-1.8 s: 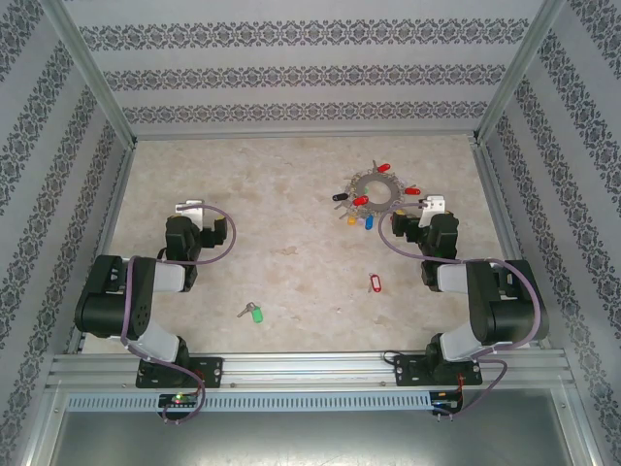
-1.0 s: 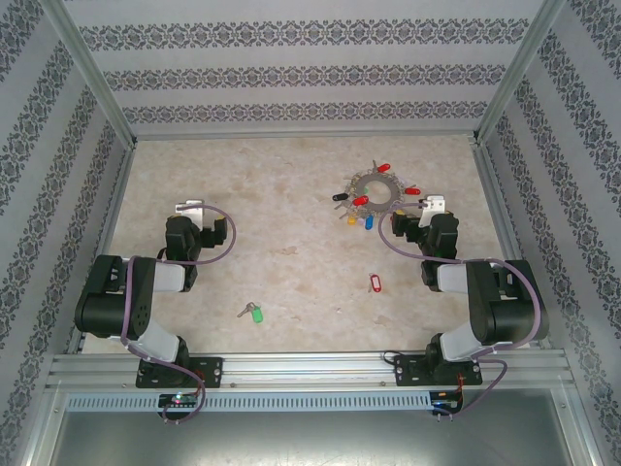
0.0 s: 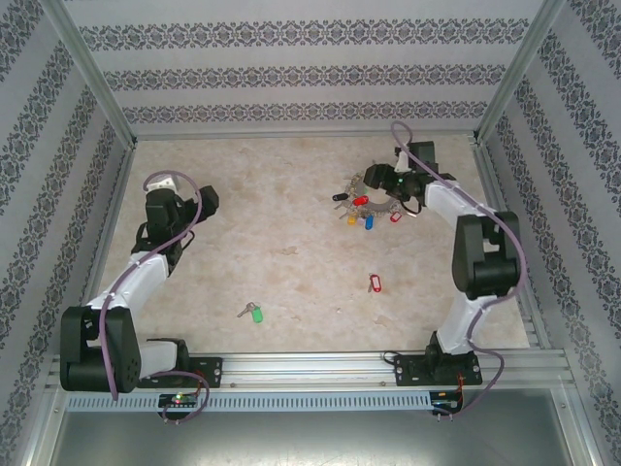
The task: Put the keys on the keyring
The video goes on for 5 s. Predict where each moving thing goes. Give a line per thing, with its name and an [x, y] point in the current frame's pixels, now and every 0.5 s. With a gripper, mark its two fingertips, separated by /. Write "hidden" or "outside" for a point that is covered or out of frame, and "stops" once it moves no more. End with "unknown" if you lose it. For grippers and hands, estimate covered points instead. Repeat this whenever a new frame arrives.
metal keyring disc with tagged keys: [376, 192] [375, 197] [368, 206] [340, 231] [317, 250] [317, 250] [318, 250] [319, 247] [321, 244] [323, 239] [321, 231]
robot's left gripper: [180, 204]/[209, 191] [212, 217]/[237, 205] [224, 220]/[250, 210] [227, 221]/[253, 212] [270, 217]/[290, 214] [288, 221]/[305, 220] [295, 232]/[309, 232] [297, 234]/[309, 233] [300, 238]/[308, 236] [285, 230]/[302, 224] [282, 220]/[299, 209]
robot's right gripper: [368, 178]/[386, 186] [357, 185]/[373, 193] [344, 196]/[360, 202] [301, 241]/[318, 243] [341, 251]/[356, 257] [327, 264]/[339, 273] [324, 259]/[334, 269] [326, 253]/[333, 262] [329, 250]/[333, 256] [331, 238]/[334, 241] [328, 226]/[330, 229]

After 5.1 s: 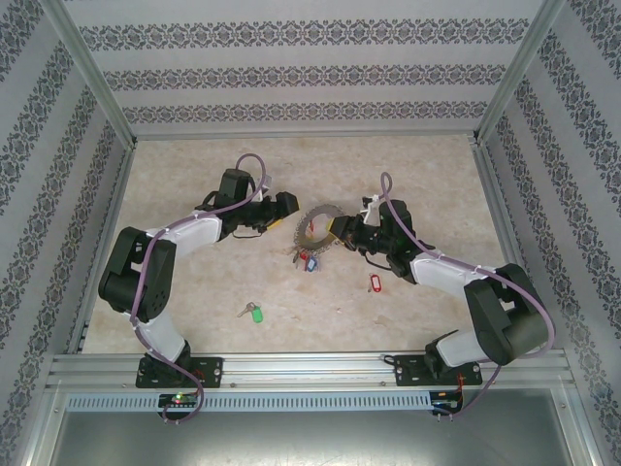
metal keyring disc with tagged keys: [320, 229] [316, 219] [317, 210] [317, 201] [315, 193] [305, 178] [311, 181] stops
robot's left gripper: [283, 219]/[300, 208] [295, 219]/[306, 206] [299, 205]/[302, 201] [299, 193]/[301, 188] [296, 185]/[296, 184] [281, 168]/[282, 168] [287, 168]/[288, 169] [290, 173]/[291, 173] stops
robot's right gripper: [327, 226]/[329, 229] [324, 216]/[326, 219] [327, 210]/[329, 213] [330, 208]/[331, 211] [335, 199]/[339, 206] [371, 203]/[378, 204] [329, 238]/[333, 233] [318, 232]/[323, 225] [315, 231]/[320, 224] [312, 227]/[317, 220] [311, 226]/[316, 219]

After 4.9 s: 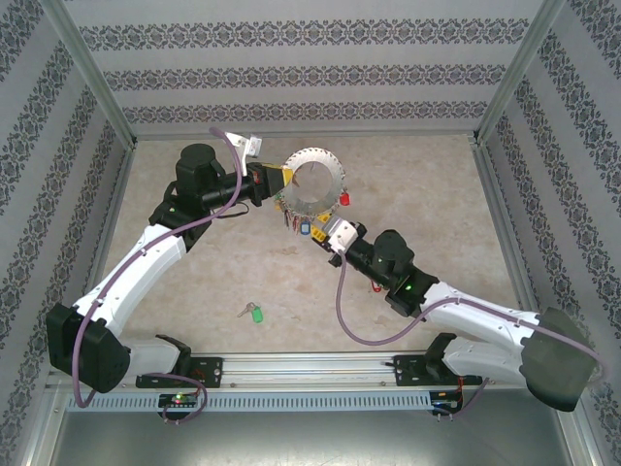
metal keyring disc with tagged keys: [311, 183] [311, 182] [311, 181] [311, 181] [311, 180] [309, 183] [306, 197] [302, 230] [304, 251] [307, 259] [297, 263]
robot's left gripper: [290, 172]/[291, 172] [290, 171]/[291, 172] [290, 171]/[290, 171] [290, 170]/[290, 171] [289, 170]/[290, 170] [288, 170]/[289, 170] [285, 190]/[286, 190] [279, 226]/[283, 223] [275, 241]/[283, 235] [257, 230]/[272, 223] [250, 227]/[267, 222]
robot's right gripper: [312, 226]/[317, 219] [310, 224]/[317, 216] [315, 219]/[322, 211] [315, 216]/[321, 211] [314, 216]/[318, 211] [315, 213]/[316, 213] [320, 226]/[321, 225] [320, 242]/[320, 242] [322, 240]/[323, 240] [316, 250]/[316, 250] [309, 277]/[309, 277]

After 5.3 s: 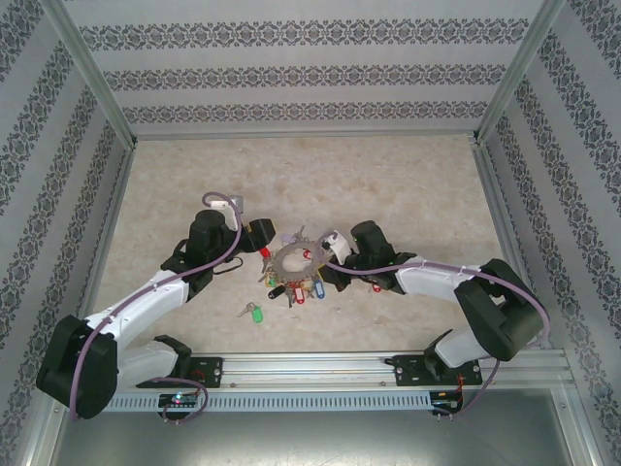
metal keyring disc with tagged keys: [296, 263] [304, 263] [311, 262] [315, 261] [317, 259] [319, 257] [318, 258] [317, 261] [316, 263] stops
robot's left gripper: [257, 227]/[274, 224] [285, 219]/[293, 230] [308, 228]/[312, 242] [317, 236]/[318, 249] [317, 241]/[318, 248] [312, 243]/[314, 255] [316, 246]/[318, 260] [318, 255]/[319, 257] [316, 258]/[316, 259] [315, 255]/[315, 256] [311, 247]/[317, 261]
robot's right gripper: [317, 271]/[317, 271] [329, 253]/[329, 253] [329, 252]/[329, 252] [321, 246]/[321, 245] [322, 247]/[322, 246] [330, 243]/[331, 242] [327, 247]/[327, 246] [328, 248]/[329, 247] [329, 255]/[330, 255] [325, 246]/[325, 246] [324, 244]/[325, 243]

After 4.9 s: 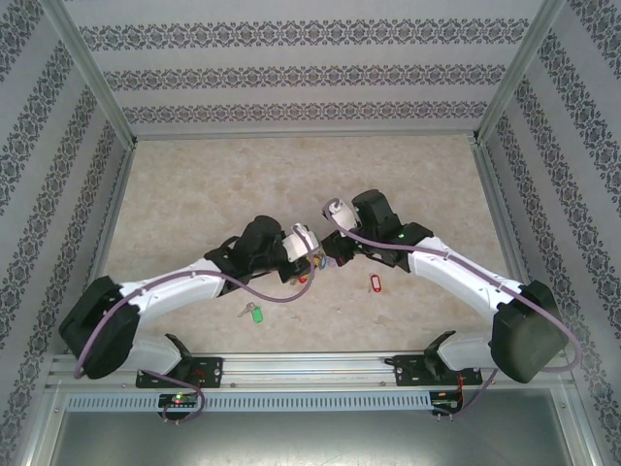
metal keyring disc with tagged keys: [312, 263] [309, 262] [310, 264] [312, 265] [312, 266] [313, 266] [314, 264] [318, 263] [324, 253] [319, 249] [328, 248]
robot's left gripper: [312, 248]/[317, 260] [272, 227]/[282, 237] [292, 241]/[298, 253] [317, 240]/[317, 251] [321, 247]/[320, 255] [321, 247]/[321, 254] [323, 250]/[323, 250] [325, 245]/[325, 245] [327, 235]/[327, 235] [328, 232]/[328, 232] [327, 229]/[327, 229]
robot's right gripper: [322, 244]/[322, 244] [315, 252]/[316, 251] [324, 270]/[324, 269] [325, 255]/[325, 255] [325, 255]/[325, 254] [324, 253]/[324, 252] [326, 250]/[326, 250] [331, 252]/[332, 247] [333, 252]/[338, 241] [323, 257]/[326, 248] [334, 253]/[340, 241]

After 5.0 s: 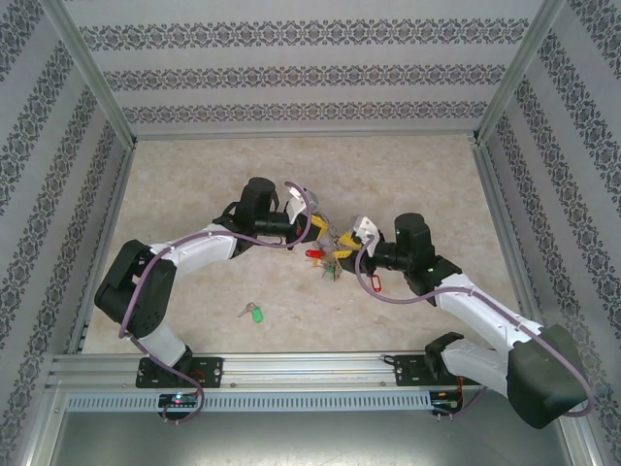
robot's left gripper: [327, 229]/[327, 229] [327, 232]/[327, 232] [326, 233]/[326, 233] [326, 229]/[326, 229] [325, 232]/[325, 232] [326, 234]/[326, 234] [327, 233]/[327, 233] [324, 233]/[324, 237] [322, 237]/[322, 242] stops
robot's right gripper: [334, 253]/[339, 241] [338, 241]/[345, 225] [331, 247]/[333, 232] [329, 262]/[330, 251] [340, 248]/[342, 237] [334, 234]/[335, 225] [331, 234]/[331, 229] [328, 236]/[328, 235] stops

